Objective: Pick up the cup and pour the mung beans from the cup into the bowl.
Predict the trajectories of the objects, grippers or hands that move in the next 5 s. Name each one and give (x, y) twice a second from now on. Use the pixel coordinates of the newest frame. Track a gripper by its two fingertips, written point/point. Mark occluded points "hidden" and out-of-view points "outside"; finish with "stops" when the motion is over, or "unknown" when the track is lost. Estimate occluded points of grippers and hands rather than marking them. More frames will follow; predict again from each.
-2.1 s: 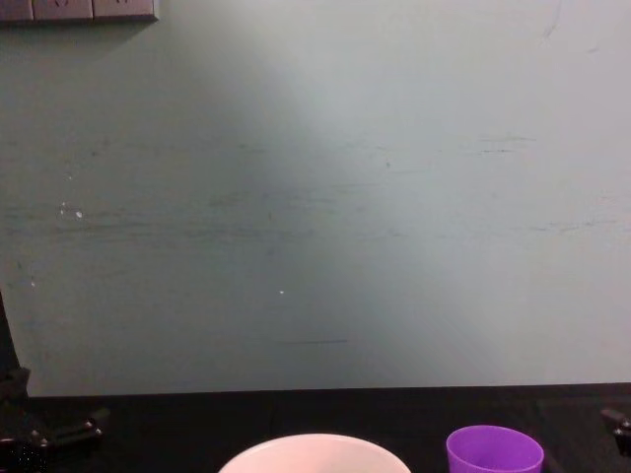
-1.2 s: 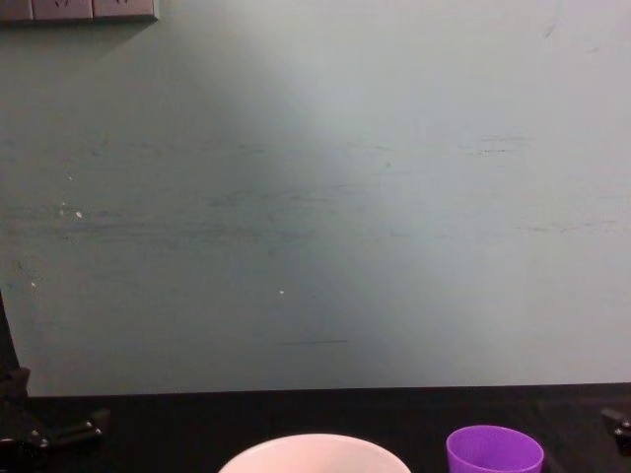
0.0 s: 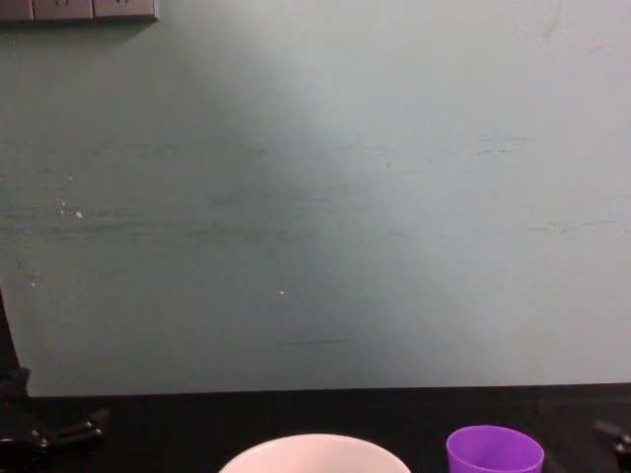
purple plastic cup: (494, 461) (494, 461) (494, 461) (491, 460) (489, 459) (487, 459) (486, 459) (483, 459) (481, 458) (498, 426) (513, 340)
robot's right gripper: (600, 435)/outside outside outside/(580, 466) outside/(533, 453) outside/(515, 447) outside/(512, 443) outside/(511, 446) outside/(506, 448) outside/(502, 450) (484, 433)/(523, 405) (494, 306)/(533, 291)

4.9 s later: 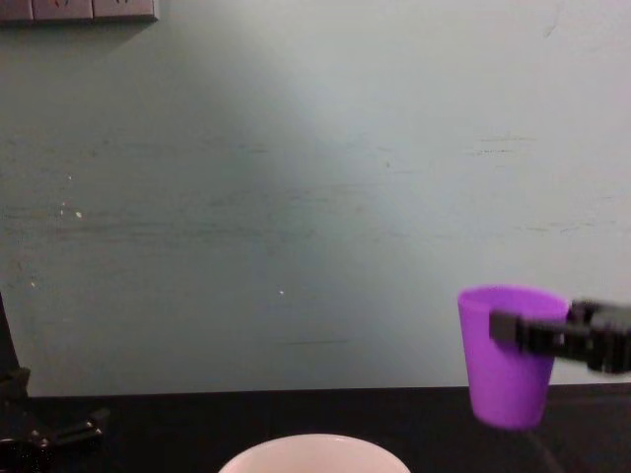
purple plastic cup: (512, 355) (518, 279) (517, 282) stops
robot's right gripper: (494, 331)/(533, 315) (500, 246)/(539, 234) (499, 251)/(539, 239) stops

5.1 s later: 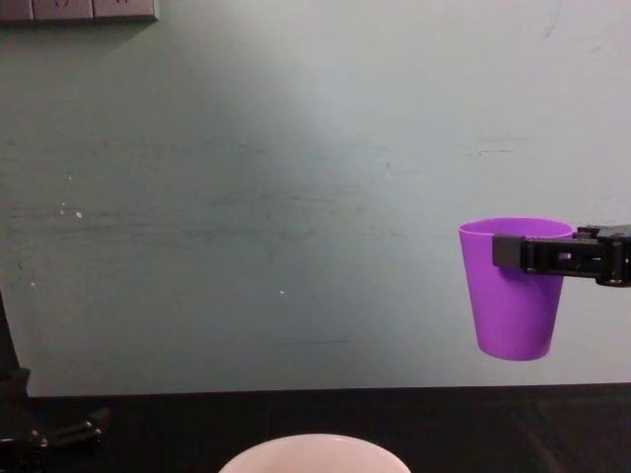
purple plastic cup: (516, 287) (516, 287) (516, 287) (516, 287) (516, 287) (516, 287) (516, 287) (516, 287) (516, 287) (499, 292) (472, 302)
robot's right gripper: (499, 254)/(538, 242) (499, 254)/(538, 242) (499, 254)/(538, 242) (499, 254)/(538, 242) (499, 254)/(538, 242) (499, 254)/(538, 242) (499, 254)/(538, 242) (499, 254)/(538, 242) (499, 254)/(538, 242) (498, 252)/(539, 240) (452, 278)/(494, 261)

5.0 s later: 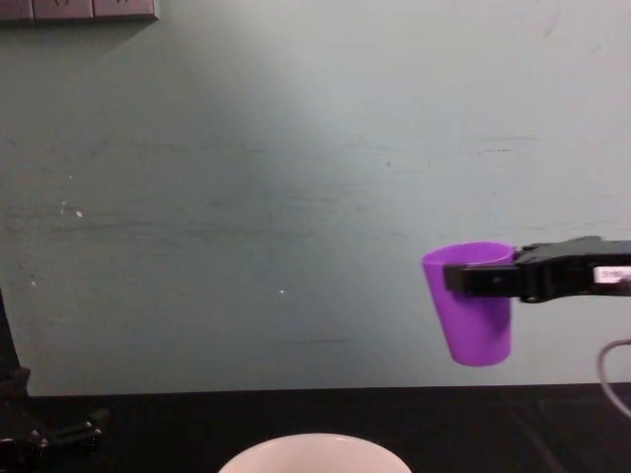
purple plastic cup: (472, 302) (432, 313) (396, 330) (387, 355) (380, 375) (382, 374) (384, 368) (384, 362) (383, 357) (382, 351) (413, 364)
mung beans: hidden hidden (405, 341) (392, 366) (383, 387) (379, 395) (374, 401) hidden hidden hidden hidden
robot's right gripper: (452, 278)/(494, 261) (411, 328)/(445, 273) (382, 362)/(402, 290) (373, 404)/(377, 324) (377, 410)/(372, 332) (382, 413)/(371, 337) (385, 410)/(371, 337) (387, 408)/(370, 336) (387, 400)/(368, 332) (383, 396)/(360, 331) (385, 393)/(363, 328)

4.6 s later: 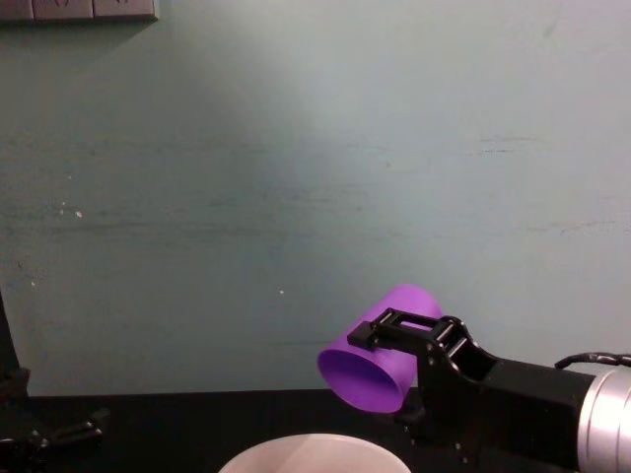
purple plastic cup: (382, 350) (420, 368) (459, 385) (482, 401) (482, 413) (482, 426) (479, 443) (478, 452) (482, 457) (490, 457) (490, 457)
robot's right gripper: (383, 396)/(359, 333) (387, 380)/(372, 310) (445, 361)/(467, 296) (465, 393)/(494, 352) (466, 392)/(495, 350) (472, 428)/(498, 383) (468, 446)/(495, 417) (467, 462)/(494, 435) (466, 470)/(493, 440) outside/(500, 436) (467, 459)/(507, 417)

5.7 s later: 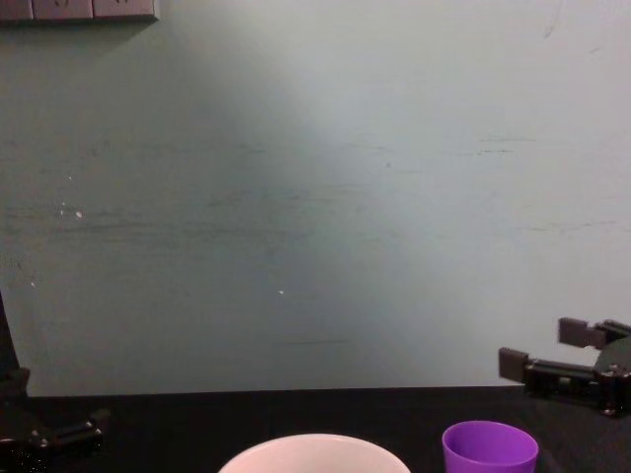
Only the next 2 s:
robot's right gripper: (501, 365)/(558, 331) (576, 359)/outside (610, 358)/outside stops

